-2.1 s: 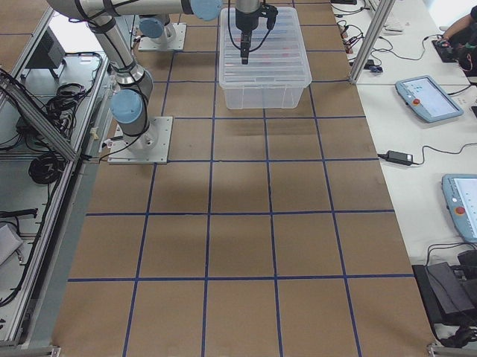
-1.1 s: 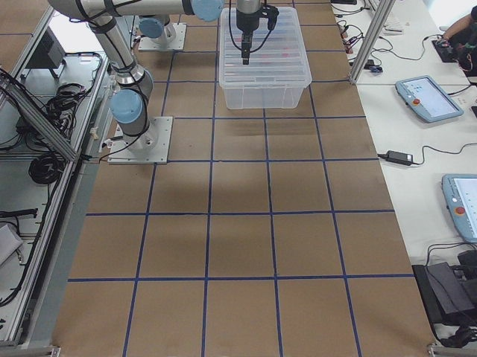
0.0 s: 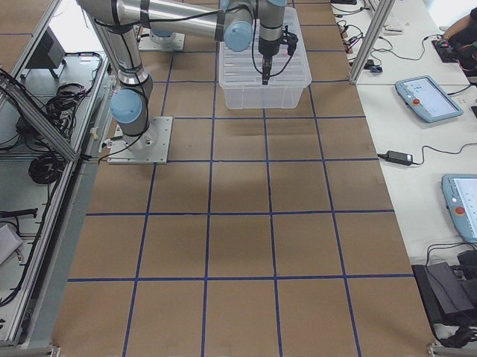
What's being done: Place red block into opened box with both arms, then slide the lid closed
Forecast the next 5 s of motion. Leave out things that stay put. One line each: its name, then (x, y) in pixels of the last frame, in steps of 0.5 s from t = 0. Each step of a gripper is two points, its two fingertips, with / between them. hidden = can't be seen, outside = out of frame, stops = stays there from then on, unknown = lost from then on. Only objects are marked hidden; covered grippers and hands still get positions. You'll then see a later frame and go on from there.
clear plastic lid: (263, 45) (263, 45) (263, 45) (263, 45) (264, 47) (264, 52) (265, 56) (267, 64) (267, 70) stops
red block: hidden hidden hidden hidden hidden hidden hidden hidden (260, 3) (260, 13) (261, 25)
robot's left gripper: outside outside/(259, 2) (261, 8)/(258, 14) (260, 15)/(257, 21) (258, 17)/(255, 22) (258, 16)/(256, 19) outside outside outside/(260, 3) (262, 19)/(262, 22) (261, 25)/(261, 28)
robot's right gripper: (267, 70)/(266, 85) (268, 78)/(267, 93) (268, 81)/(267, 96) (269, 82)/(267, 97) (269, 83)/(268, 98) (270, 88)/(270, 103) (273, 96)/(273, 112) (274, 105)/(276, 121) (276, 113)/(279, 130) (276, 117)/(280, 134) (277, 111)/(280, 129)

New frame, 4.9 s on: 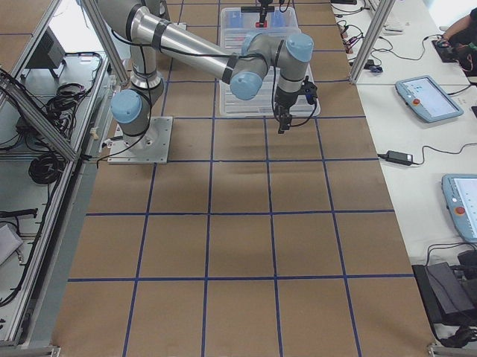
robot's left gripper: (262, 24)/(261, 28) (259, 30)/(259, 33) (259, 34)/(259, 37) (258, 37)/(257, 40) (256, 39)/(256, 43) (259, 34)/(259, 41) (261, 21)/(261, 29) outside/(262, 4) outside stops
robot's right gripper: (277, 112)/(281, 129) (274, 112)/(277, 130) (275, 115)/(279, 134) (276, 119)/(280, 136) (277, 117)/(281, 135) (276, 105)/(280, 123) (273, 101)/(277, 118) (272, 103)/(275, 121) (268, 117)/(271, 136) (269, 127)/(271, 145) (270, 124)/(273, 142)

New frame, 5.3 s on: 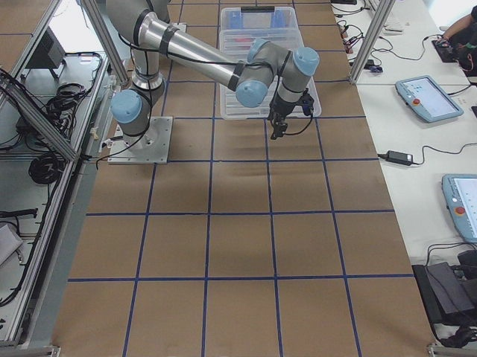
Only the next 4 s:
clear plastic lid: (268, 72) (267, 66) (266, 60) (265, 55) (264, 50) (264, 47) stops
robot's right gripper: (270, 121)/(273, 139) (270, 113)/(272, 131) (270, 105)/(272, 122) (270, 95)/(271, 112) (270, 90)/(270, 106) (270, 89)/(270, 104) (270, 87)/(270, 103) (273, 83)/(273, 98) (265, 63)/(263, 79)

